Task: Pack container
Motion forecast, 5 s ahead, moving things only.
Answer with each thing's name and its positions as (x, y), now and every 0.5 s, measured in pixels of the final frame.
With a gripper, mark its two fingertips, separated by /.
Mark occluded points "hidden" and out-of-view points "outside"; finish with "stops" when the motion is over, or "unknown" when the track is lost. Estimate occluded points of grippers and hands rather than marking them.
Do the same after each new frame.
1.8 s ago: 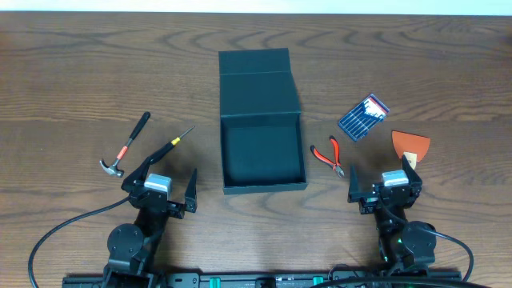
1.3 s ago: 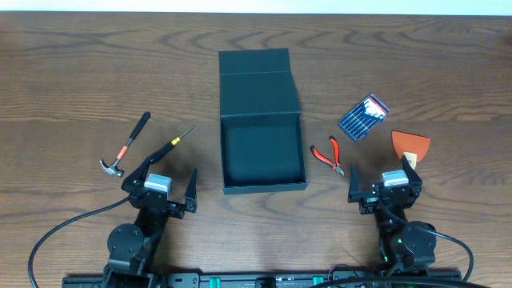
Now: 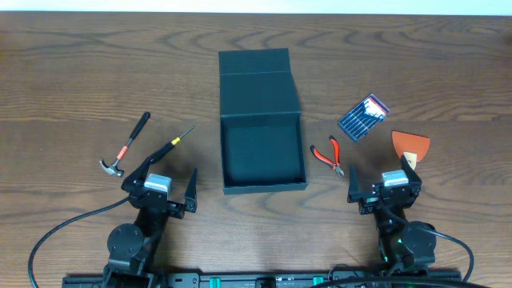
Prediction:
robot's left gripper: (153, 160)/(195, 171) (155, 168)/(193, 170) (152, 164)/(192, 161) (156, 169)/(196, 164) stops
robot's right gripper: (352, 165)/(396, 158) (352, 166)/(394, 162) (377, 169)/(426, 172) (416, 143)/(466, 158) (397, 158)/(438, 170) (387, 168)/(425, 180) (385, 174)/(420, 189) (392, 175)/(419, 186) (400, 178)/(412, 184) (404, 180)/(407, 181) (404, 180)/(406, 181)

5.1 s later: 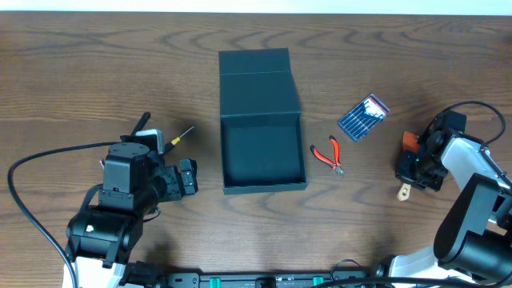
orange scraper with wooden handle: (414, 159) (414, 160) (392, 130) (294, 105) (260, 129) (256, 135) (254, 140) (259, 151) (262, 160) stops
robot's right gripper: (404, 180)/(406, 181) (403, 181)/(404, 181) (402, 142)/(403, 142) (308, 130)/(309, 129) (282, 143)/(283, 142) (278, 151)/(278, 150) (278, 152)/(278, 151) (280, 160)/(281, 160) (280, 172)/(284, 159) (257, 130)/(271, 108) (328, 52)/(365, 70)

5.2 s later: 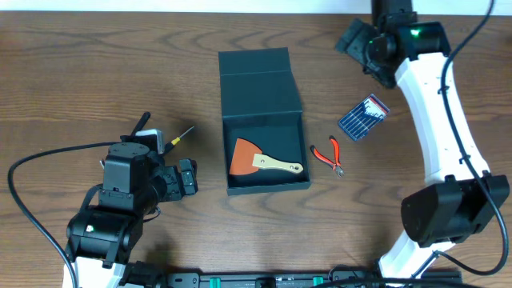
robot's right gripper: (351, 47)/(382, 75) (359, 87)/(382, 115) (355, 99)/(381, 122) (355, 102)/(381, 124) (353, 102)/(379, 124) (352, 101)/(379, 122) (350, 101)/(378, 121) (354, 104)/(373, 118) (355, 105)/(372, 117) (355, 107)/(372, 119) (358, 95)/(378, 106)

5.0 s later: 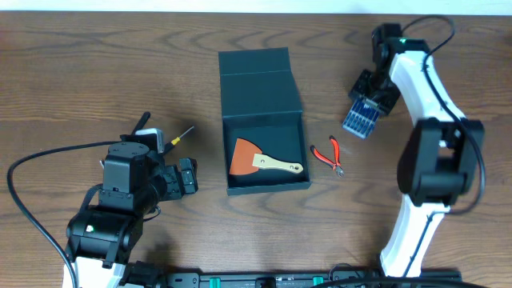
blue precision screwdriver set: (364, 113) (344, 108) (305, 128) (271, 147) stops
robot's right gripper: (358, 98)/(377, 109) (299, 106)/(319, 91) (264, 138)/(269, 113) (262, 157)/(264, 136) (258, 162)/(261, 142) (258, 162)/(260, 143) (258, 168)/(261, 139) (260, 171)/(263, 139) (270, 122)/(294, 84) (344, 113)/(383, 103) (334, 142)/(366, 134)

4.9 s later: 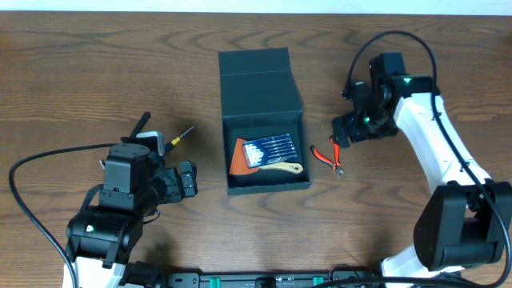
robot's right gripper: (335, 141)/(367, 132) (326, 155)/(355, 146) (325, 151)/(353, 143) (329, 148)/(359, 142) (329, 156)/(359, 149) (330, 157)/(360, 151) (330, 155)/(359, 149) (327, 155)/(358, 148) (327, 155)/(358, 149) (332, 153)/(357, 147) (338, 151)/(350, 148)

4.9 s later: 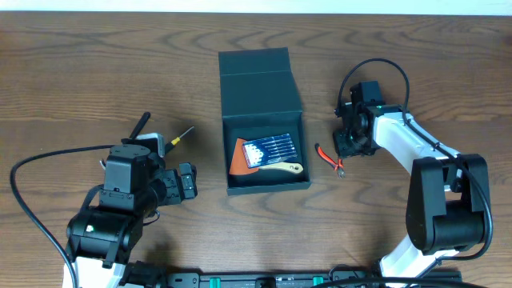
red-handled pliers: (333, 157) (335, 157) (336, 158) (338, 154) (321, 143) (290, 151) (279, 164) (278, 169) stops
robot's left gripper: (154, 174)/(195, 170) (154, 174)/(195, 170) (154, 174)/(195, 170) (154, 174)/(195, 170) (154, 174)/(195, 170) (154, 174)/(195, 170) (154, 174)/(195, 170) (154, 174)/(195, 170) (154, 175)/(195, 171) (136, 165)/(183, 168) (123, 131)/(163, 143)
robot's right gripper: (337, 151)/(352, 148) (339, 150)/(341, 150) (339, 150)/(339, 150) (339, 156)/(339, 156) (337, 109)/(337, 109) (281, 135)/(281, 135) (267, 154)/(267, 154) (265, 164)/(268, 155) (262, 158)/(270, 142) (301, 82)/(339, 62) (382, 64)/(427, 73)

